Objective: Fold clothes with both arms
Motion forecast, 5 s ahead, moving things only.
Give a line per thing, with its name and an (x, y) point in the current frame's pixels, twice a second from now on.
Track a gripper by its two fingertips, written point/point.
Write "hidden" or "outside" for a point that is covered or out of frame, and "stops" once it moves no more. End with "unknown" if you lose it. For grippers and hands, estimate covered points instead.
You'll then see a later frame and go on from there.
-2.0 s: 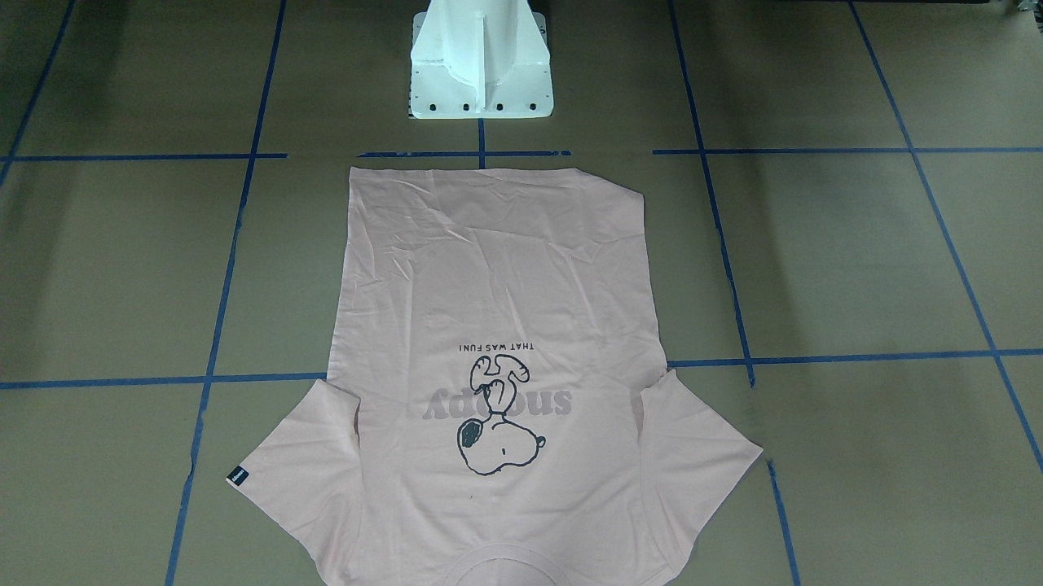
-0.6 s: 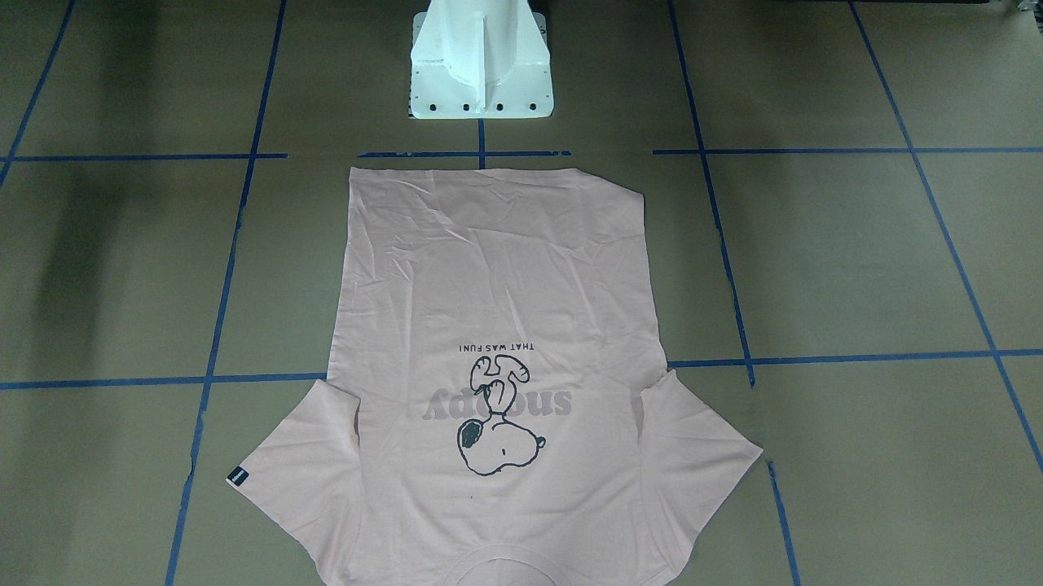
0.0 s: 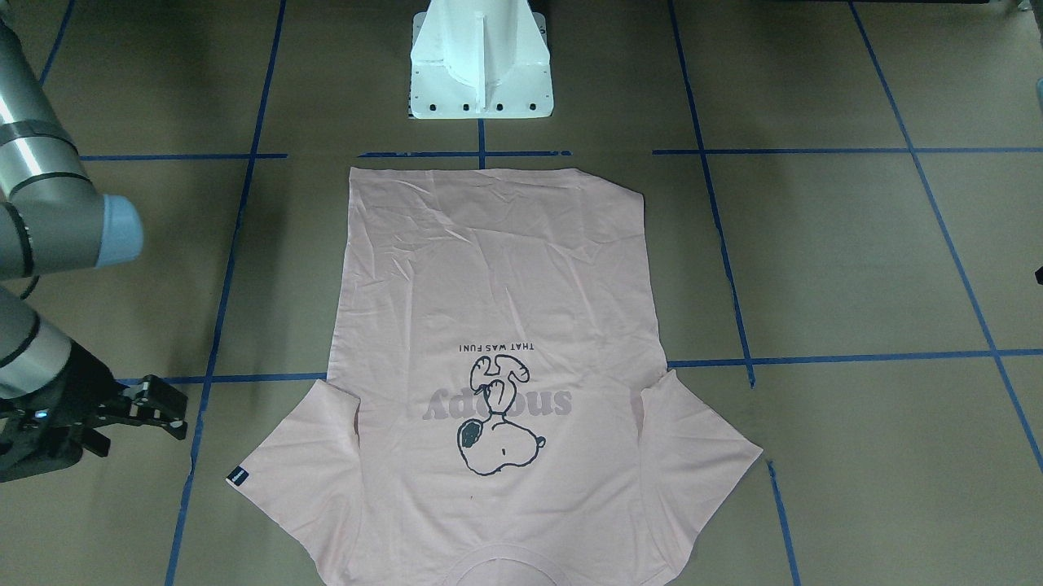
robot's left gripper: outside outside/(1035, 290) outside/(1034, 290) outside/(1033, 289) outside/(1033, 289) outside/(1033, 289) outside/(1034, 290) outside/(1034, 290) outside/(1034, 291) outside/(1031, 295) outside/(1009, 298)
robot's right gripper: (179, 434)/(106, 450) (254, 465)/(186, 477) (273, 474)/(206, 484) (270, 475)/(209, 483) (260, 478)/(224, 483) (247, 483)/(246, 483) (297, 468)/(295, 469) (385, 458)/(384, 459) (423, 466)/(420, 467) (464, 447)/(412, 458) (409, 428)/(339, 439)

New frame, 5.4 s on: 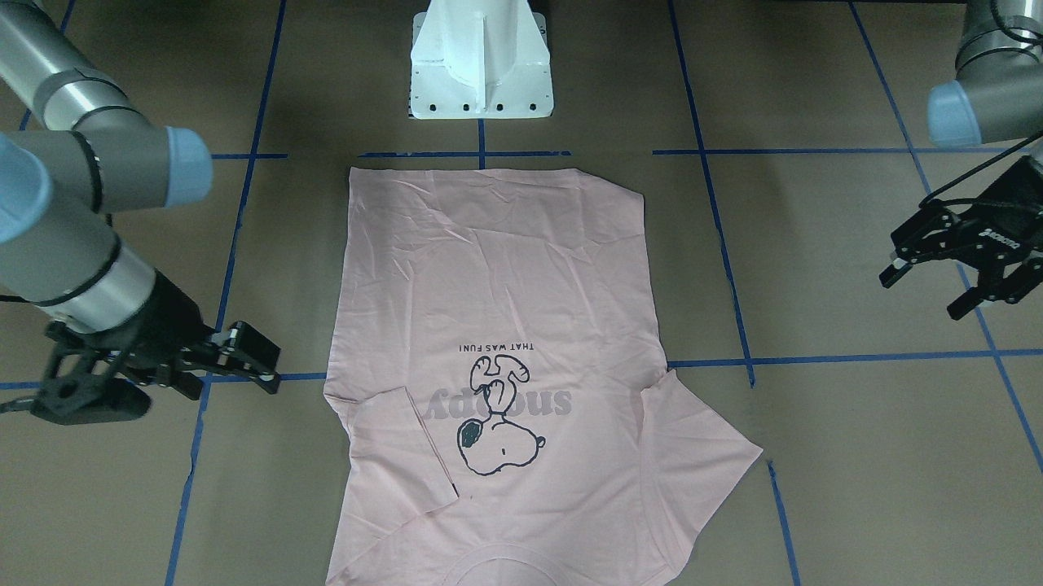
robot's left gripper: (949, 318)/(883, 288) (836, 392)/(771, 374) (788, 454)/(723, 450) (784, 464)/(723, 462) (783, 463)/(726, 462) (771, 460)/(728, 459) (755, 459)/(735, 459) (735, 453)/(735, 453) (651, 438)/(650, 439) (588, 467)/(587, 467) (573, 461)/(556, 464)
robot's right gripper: (277, 387)/(206, 393) (207, 342)/(138, 351) (200, 333)/(131, 347) (221, 331)/(152, 345) (225, 330)/(157, 345) (231, 331)/(162, 346) (230, 334)/(162, 348) (227, 336)/(160, 350) (226, 339)/(158, 352) (233, 337)/(166, 350) (239, 336)/(172, 349)

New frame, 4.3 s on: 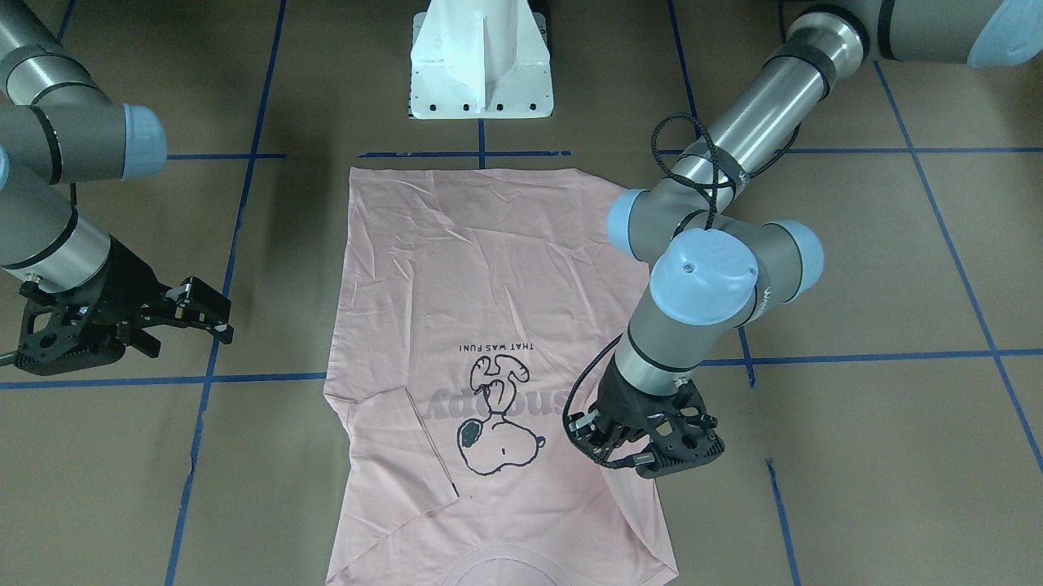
robot's left gripper: (599, 457)/(598, 457) (572, 467)/(570, 467) (591, 441)/(541, 445) (634, 353)/(574, 350) (669, 264)/(610, 257) (673, 256)/(615, 248) stops
robot's right gripper: (229, 338)/(162, 351) (237, 336)/(170, 349) (241, 332)/(175, 346) (274, 281)/(211, 291) (350, 200)/(297, 200) (371, 172)/(322, 170) (378, 172)/(330, 170) (379, 176)/(337, 174) (378, 178)/(335, 176) (380, 177)/(338, 175) (366, 179)/(363, 179)

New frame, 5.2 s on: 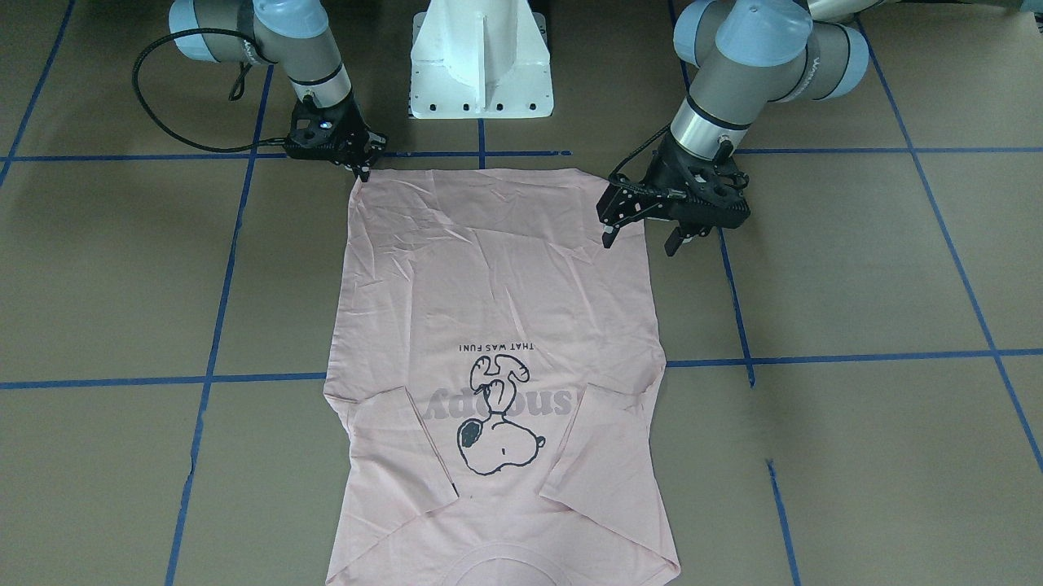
pink Snoopy T-shirt: (499, 386) (499, 386) (499, 386) (499, 386) (499, 386) (500, 385) (501, 384) (502, 382) (503, 331) (505, 280) (510, 276)
robot's left gripper: (665, 256)/(606, 247) (658, 237)/(605, 237) (620, 181)/(578, 197) (634, 176)/(597, 196) (644, 179)/(609, 200) (640, 182)/(609, 201) (625, 193)/(619, 196) (615, 186)/(614, 187) (610, 139)/(609, 139) (601, 53)/(600, 53) (612, 67)/(611, 67)
robot's right gripper: (365, 179)/(364, 179) (378, 178)/(377, 178) (385, 172)/(384, 173) (385, 173)/(383, 173) (383, 175)/(382, 175) (380, 178)/(379, 178) (376, 180)/(375, 180) (373, 179)/(372, 179) (352, 143)/(351, 143) (326, 69)/(325, 69) (338, 110)/(337, 111)

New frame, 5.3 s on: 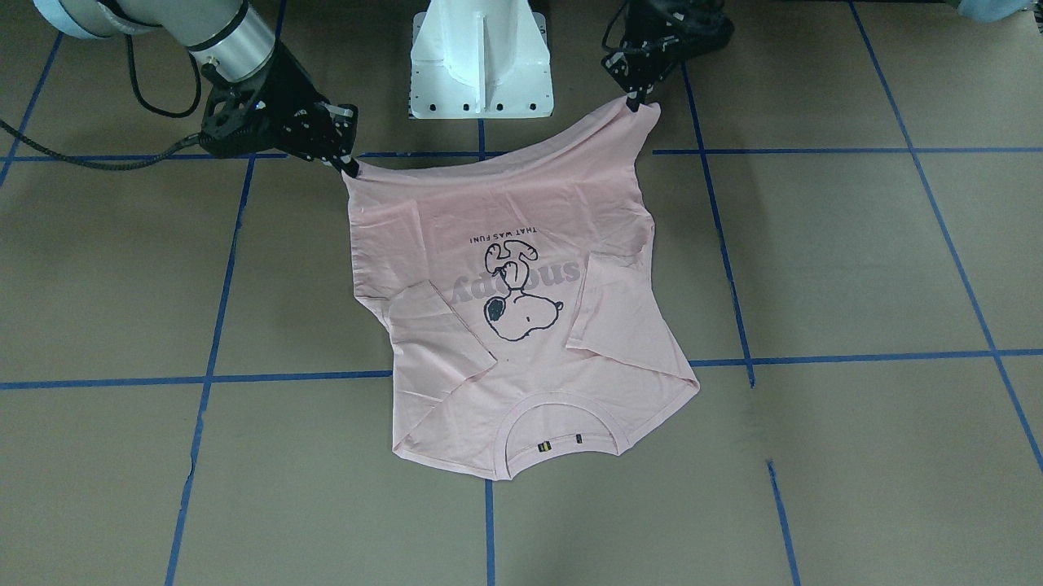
pink Snoopy T-shirt: (515, 300) (518, 318) (520, 337) (521, 347) stops
robot's left gripper: (634, 113)/(633, 114) (658, 216)/(658, 216) (685, 334)/(684, 334) (700, 372)/(699, 372) (696, 376)/(695, 376) (692, 375)/(691, 375) (696, 372)/(683, 377) (702, 349)/(652, 364) (682, 302)/(623, 312) (674, 278)/(613, 288) (665, 274)/(606, 284)
robot's right gripper: (355, 173)/(353, 173) (385, 304)/(383, 304) (382, 397)/(380, 397) (362, 440)/(361, 440) (383, 442)/(381, 441) (385, 420)/(384, 420) (382, 421)/(380, 421) (401, 415)/(358, 415) (399, 340)/(341, 339) (398, 296)/(344, 291) (391, 294)/(344, 288)

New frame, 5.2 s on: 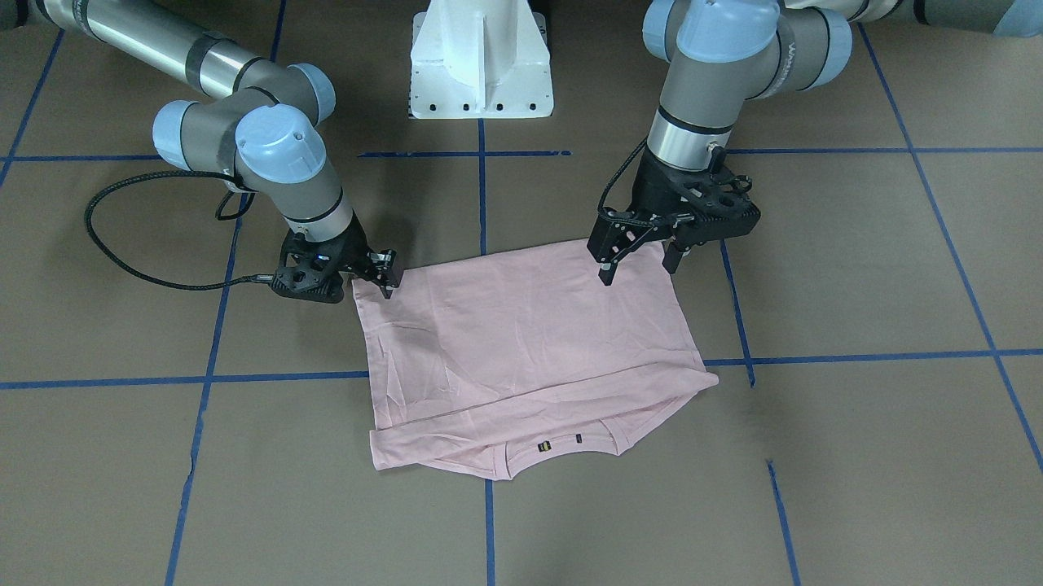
pink Snoopy T-shirt: (525, 352) (525, 352) (525, 352) (507, 343) (468, 314) (425, 266) (388, 225) stops
robot's left gripper: (665, 274)/(606, 284) (663, 273)/(603, 282) (660, 270)/(600, 278) (658, 269)/(598, 277) (656, 266)/(596, 274) (651, 261)/(590, 267) (623, 240)/(563, 244) (567, 189)/(517, 199) (558, 175)/(514, 191) stops
robot's right gripper: (389, 294)/(342, 288) (387, 289)/(345, 284) (370, 288)/(360, 286) (356, 283)/(355, 283) (313, 208)/(312, 208) (291, 112)/(290, 112) (305, 91)/(279, 88) (336, 112)/(282, 109) (336, 130)/(282, 127) stops

